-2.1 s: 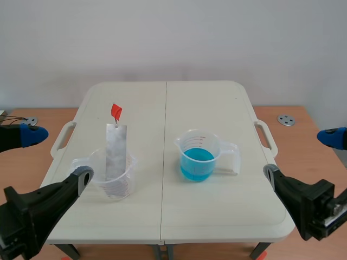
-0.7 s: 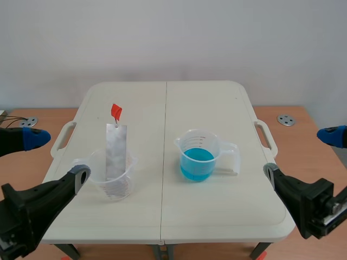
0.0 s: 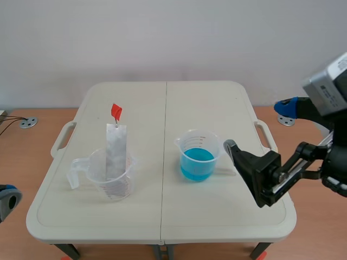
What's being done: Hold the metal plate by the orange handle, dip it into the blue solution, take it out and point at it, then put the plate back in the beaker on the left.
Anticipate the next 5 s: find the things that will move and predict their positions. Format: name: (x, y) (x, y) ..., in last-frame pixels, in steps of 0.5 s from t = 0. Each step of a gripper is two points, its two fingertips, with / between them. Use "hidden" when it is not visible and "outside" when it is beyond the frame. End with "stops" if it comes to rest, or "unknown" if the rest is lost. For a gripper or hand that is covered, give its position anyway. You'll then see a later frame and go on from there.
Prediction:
robot's left gripper: (5, 184)/(5, 184) outside stops
robot's right gripper: (230, 143)/(276, 110) (199, 135)/(242, 102) (170, 136)/(209, 108) (143, 138)/(179, 113) (121, 125)/(159, 99) (105, 127)/(142, 102) (100, 121)/(136, 97) (102, 117)/(128, 99) (110, 113)/(123, 105) (115, 108)/(117, 107) (100, 112)/(101, 112)

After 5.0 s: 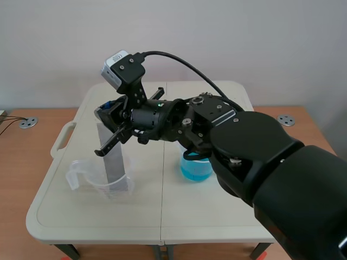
metal plate with orange handle: (112, 153) (107, 155) (101, 148) (96, 141) (92, 109) (125, 92) (169, 79) (217, 67) (220, 70) (223, 71) (224, 74)
robot's left gripper: outside outside outside outside outside outside outside (25, 143)/(25, 143) (65, 101)/(65, 101) (112, 92)/(112, 92) (141, 106)/(141, 106)
robot's right gripper: (100, 112)/(101, 112) (92, 119)/(93, 118) (89, 110)/(89, 109) (78, 100)/(79, 99) (67, 61)/(68, 60) (109, 30)/(110, 29) (173, 15)/(174, 14) (224, 2)/(225, 1) (229, 4)/(230, 3) (237, 14)/(238, 13) (237, 12)/(238, 11)

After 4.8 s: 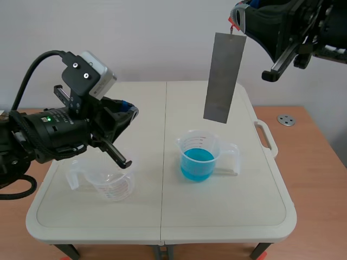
metal plate with orange handle: (224, 74) (224, 73) (224, 73) (224, 73) (224, 73) (224, 71) (224, 71) (209, 83) (203, 101) (202, 118) (197, 138)
robot's left gripper: (130, 103)/(130, 103) (151, 107)/(151, 107) (178, 106)/(178, 106) (189, 102)/(189, 102) (192, 104)/(192, 104) (161, 104)/(161, 104) (110, 109)/(110, 109) (37, 127)/(37, 127) outside outside outside
robot's right gripper: (237, 12)/(238, 11) (237, 12)/(238, 11) (236, 12)/(237, 11) (236, 12)/(237, 11) (236, 12)/(237, 11) (236, 11)/(237, 10) (236, 11)/(237, 10) (220, 24)/(221, 24) (210, 52)/(211, 51) (204, 75)/(205, 74) (199, 102)/(199, 101)

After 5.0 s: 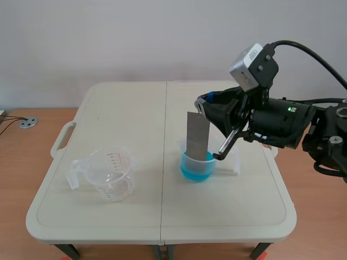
metal plate with orange handle: (197, 138) (197, 140) (197, 141) (197, 141) (197, 141) (197, 141) (199, 127) (200, 113) (203, 97) (207, 81) (209, 78)
robot's left gripper: outside outside outside outside outside outside outside outside (41, 96)/(41, 96) (87, 89)/(87, 89) (117, 98)/(117, 98)
robot's right gripper: (199, 102)/(199, 101) (196, 110)/(197, 110) (196, 110)/(197, 110) (196, 110)/(197, 110) (196, 110)/(197, 110) (196, 110)/(197, 110) (201, 103)/(202, 102) (203, 73)/(204, 72) (205, 53)/(206, 52) (217, 24)/(218, 23) (219, 22)/(220, 20)

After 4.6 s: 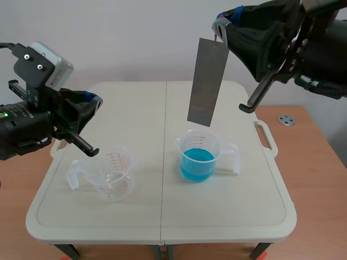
metal plate with orange handle: (208, 78) (210, 78) (211, 79) (212, 79) (211, 80) (210, 79) (210, 78) (203, 78) (192, 77) (177, 77) (146, 76)
robot's left gripper: (94, 94)/(94, 94) (125, 99)/(125, 99) (155, 95)/(155, 95) (175, 101)/(175, 101) (186, 106)/(186, 106) (183, 107)/(183, 107) (131, 103)/(131, 103) (71, 108)/(71, 108) outside outside outside
robot's right gripper: (219, 23)/(220, 22) (219, 22)/(220, 20) (219, 23)/(220, 22) (220, 24)/(221, 22) (220, 24)/(221, 22) (220, 21)/(221, 20) (220, 21)/(221, 20) (220, 21)/(221, 20) (218, 20)/(219, 19) (180, 17)/(181, 15) (139, 17)/(140, 15)

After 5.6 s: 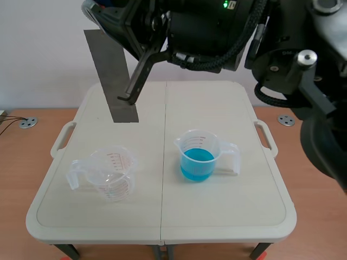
metal plate with orange handle: (113, 71) (100, 86) (95, 103) (90, 119) (99, 133) (105, 153) (109, 157) (112, 155) (116, 154) stops
robot's left gripper: outside outside outside outside outside outside outside outside outside outside outside/(47, 151)
robot's right gripper: (91, 6)/(92, 5) (78, 27)/(79, 26) (66, 46)/(67, 45) (66, 70)/(67, 69) (80, 93)/(81, 92) (88, 117)/(89, 116) (95, 125)/(95, 124) (93, 131)/(99, 122) (101, 123)/(121, 97) (104, 96)/(133, 68) (145, 123)/(178, 94)

